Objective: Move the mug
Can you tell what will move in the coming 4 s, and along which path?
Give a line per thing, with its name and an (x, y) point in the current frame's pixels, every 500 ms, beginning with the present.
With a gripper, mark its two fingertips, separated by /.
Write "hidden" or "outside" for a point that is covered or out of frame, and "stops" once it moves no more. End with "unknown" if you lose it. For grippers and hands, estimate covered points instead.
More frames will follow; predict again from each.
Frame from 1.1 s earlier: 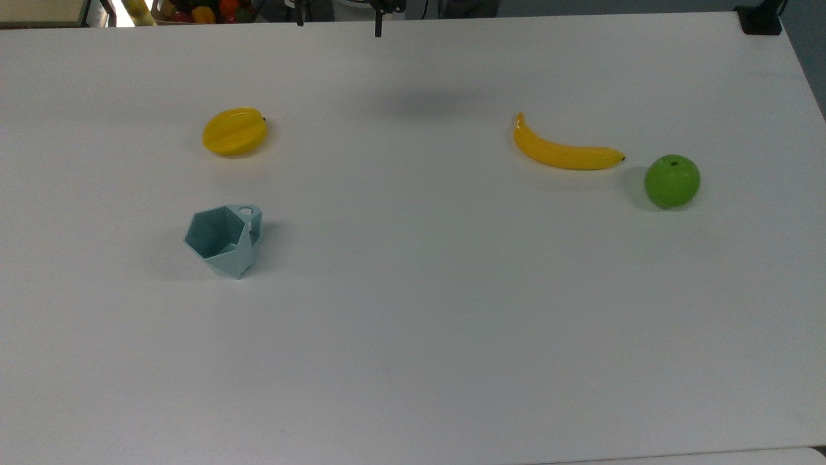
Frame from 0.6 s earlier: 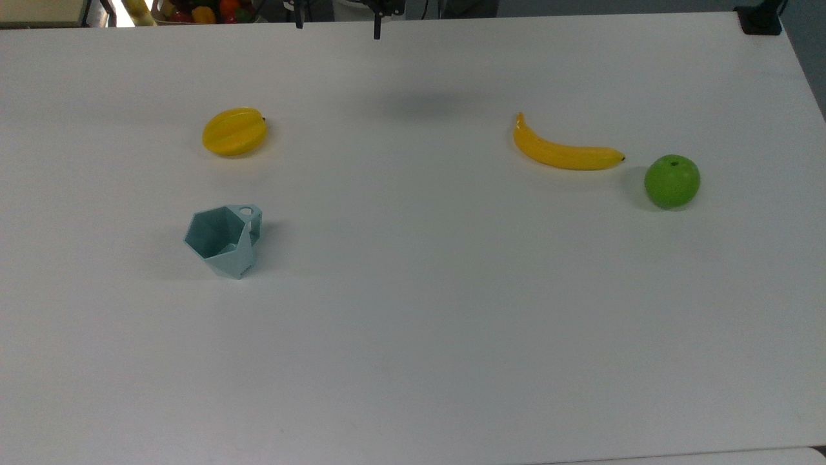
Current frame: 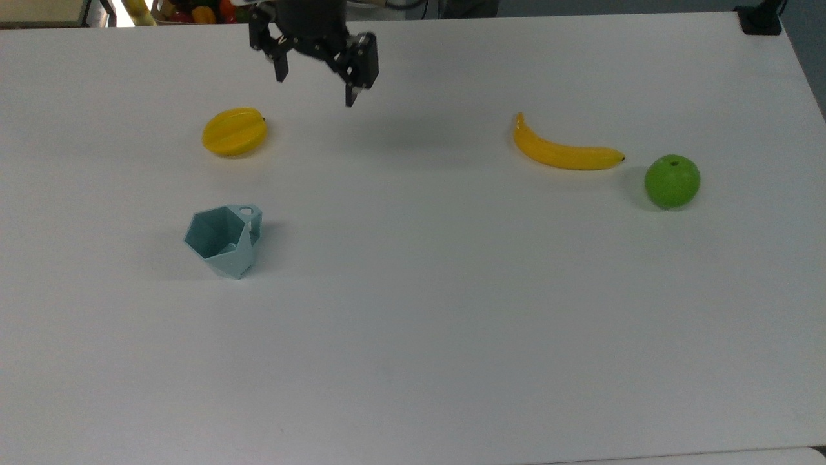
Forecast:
light blue hexagonal mug: (226, 240) (226, 240) (226, 240) (231, 241) (294, 223) (375, 188) (385, 180) stops
gripper: (285, 80)/(347, 101) (252, 167)/(292, 202) (252, 213)/(274, 237) (248, 220)/(257, 229) (312, 208)/(324, 215) (376, 157)/(390, 160) (377, 156)/(392, 156) (355, 142)/(402, 145) (335, 86)/(394, 98)

